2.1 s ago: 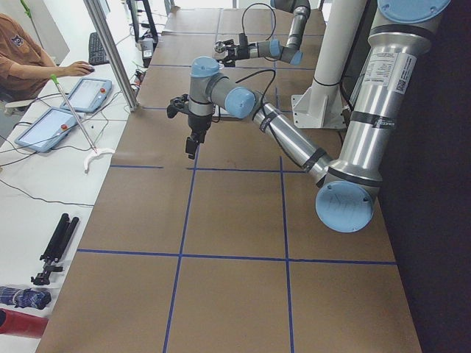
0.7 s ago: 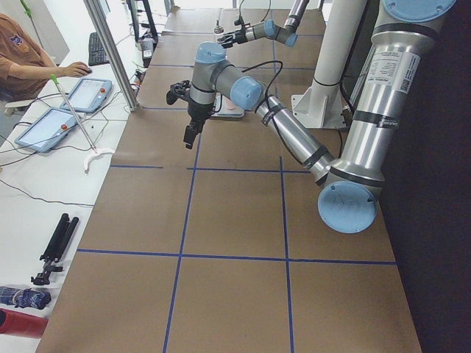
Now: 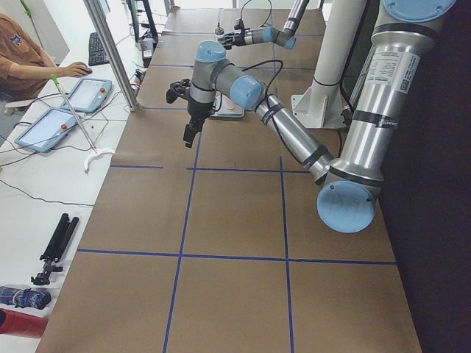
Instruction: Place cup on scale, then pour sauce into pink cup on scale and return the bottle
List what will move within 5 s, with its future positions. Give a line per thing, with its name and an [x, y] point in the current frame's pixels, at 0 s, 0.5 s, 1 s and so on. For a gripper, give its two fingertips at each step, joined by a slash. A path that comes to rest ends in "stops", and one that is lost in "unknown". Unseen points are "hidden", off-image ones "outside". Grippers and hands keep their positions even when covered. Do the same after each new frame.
clear glass sauce bottle: [220, 41] [221, 45] [223, 48] [224, 50] [224, 50] [225, 51] [225, 51] [225, 51] [225, 51] stops
robot's right gripper: [216, 46]/[218, 41] [218, 50]/[220, 44] [220, 54]/[222, 48] [222, 56]/[223, 50] stops

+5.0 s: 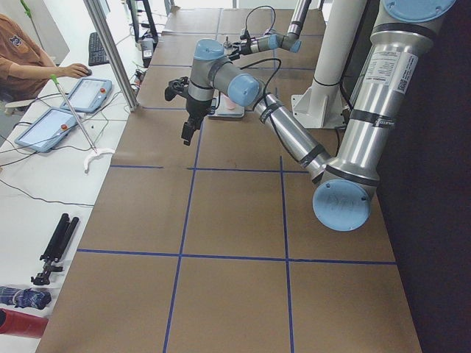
robot's right gripper: [225, 58]/[227, 49] [225, 58]/[227, 50] [227, 59]/[229, 50] [229, 59]/[231, 50] [232, 59]/[233, 50] [236, 57]/[237, 48] [240, 53]/[240, 44] [242, 42]/[242, 34] [240, 31]/[240, 24] [229, 20]/[230, 11] [220, 7]/outside

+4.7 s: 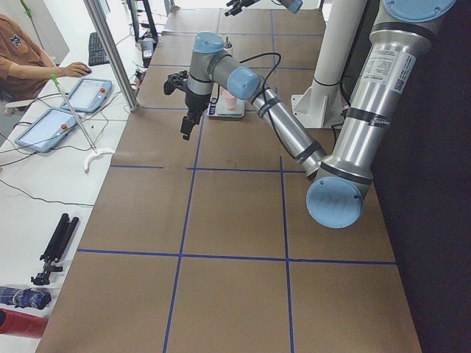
robot's left gripper: [186, 139]/[196, 125] [186, 138]/[196, 124] [184, 137]/[195, 123] [170, 153]/[184, 138] [163, 208]/[180, 189] [166, 245]/[180, 221] [174, 261]/[188, 237] [180, 265]/[193, 241] stops
robot's right gripper: [226, 15]/[227, 6] [217, 2]/outside outside [242, 1]/outside [244, 2]/outside [245, 4]/outside [247, 5]/outside [248, 8]/[247, 2] [247, 7]/[247, 1] [245, 7]/[245, 1] [241, 6]/[241, 0]

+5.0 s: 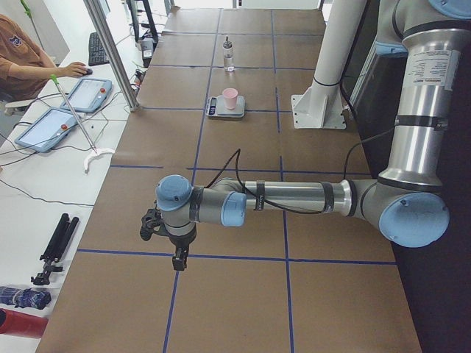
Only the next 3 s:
robot's right gripper: [241, 6]/[241, 0] [240, 6]/outside [236, 5]/outside [233, 5]/outside stops

